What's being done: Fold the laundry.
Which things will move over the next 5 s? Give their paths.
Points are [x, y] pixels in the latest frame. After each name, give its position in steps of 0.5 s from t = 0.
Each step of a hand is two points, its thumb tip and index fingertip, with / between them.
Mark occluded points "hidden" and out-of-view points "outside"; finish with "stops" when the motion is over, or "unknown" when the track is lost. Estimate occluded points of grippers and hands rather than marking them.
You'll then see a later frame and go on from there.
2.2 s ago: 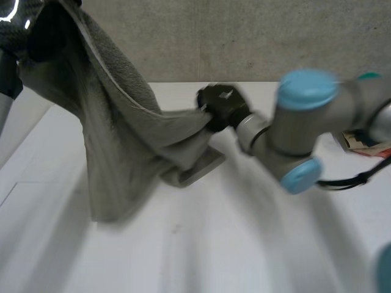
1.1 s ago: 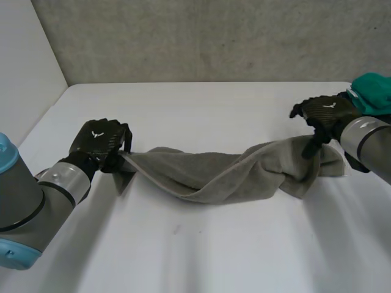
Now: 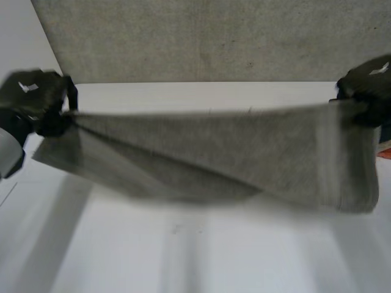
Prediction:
grey towel: [217, 156] [215, 191] [215, 190] [215, 182] [211, 176] [205, 146] [194, 60] [198, 139] [202, 159] [214, 180] [224, 166]
left robot hand: [70, 122]/[74, 109] [110, 161]/[118, 150] [109, 160]/[116, 149] [111, 142]/[117, 130] [111, 136]/[116, 124] [103, 112]/[106, 98] [76, 62]/[79, 39] [100, 172]/[106, 151] [81, 204]/[92, 182] [88, 204]/[106, 177] [127, 144]/[142, 114]
right robot hand: [356, 120]/[341, 101] [304, 163]/[289, 140] [304, 155]/[292, 142] [304, 153]/[293, 137] [300, 140]/[289, 125] [303, 107]/[293, 92] [323, 45]/[317, 30] [302, 161]/[292, 143] [325, 189]/[306, 168] [345, 200]/[321, 177] [325, 162]/[311, 133]

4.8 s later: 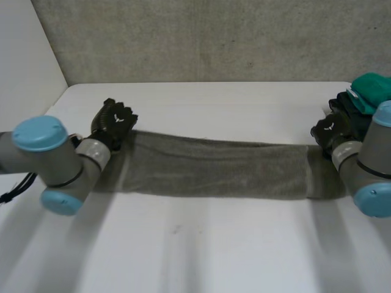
grey towel: [220, 167] [229, 163] [229, 161] [240, 162] [225, 165] [206, 168] [206, 168] [206, 168] [221, 173] [235, 177] [232, 179]
left robot hand: [121, 143]/[134, 120] [135, 145]/[153, 106] [135, 154]/[152, 106] [110, 152]/[125, 99] [118, 154]/[135, 99] [151, 164]/[171, 110] [161, 159]/[172, 113] [170, 159]/[188, 107] [156, 155]/[169, 100] [141, 150]/[151, 94] [153, 156]/[163, 99]
right robot hand: [327, 156]/[315, 137] [321, 170]/[306, 128] [344, 178]/[330, 151] [297, 141]/[277, 113] [265, 159]/[243, 120] [258, 189]/[235, 147] [259, 193]/[245, 167] [269, 197]/[253, 173] [282, 186]/[267, 162] [295, 175]/[281, 151] [285, 177]/[268, 144]

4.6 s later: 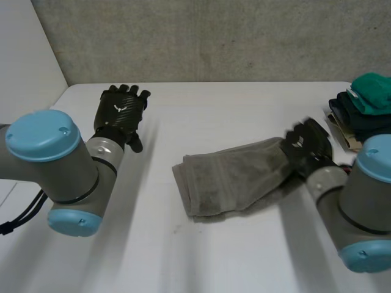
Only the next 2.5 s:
grey towel: [238, 178] [230, 179] [222, 181] [214, 182] [207, 179] [202, 168]
left robot hand: [138, 149]/[147, 93] [156, 157]/[167, 101] [174, 166]/[187, 109] [193, 168]/[211, 111] [212, 153]/[245, 93] [210, 153]/[243, 93]
right robot hand: [298, 173]/[283, 148] [282, 178]/[264, 143] [267, 182]/[246, 137] [250, 192]/[225, 140] [230, 212]/[206, 168] [225, 195]/[205, 165]

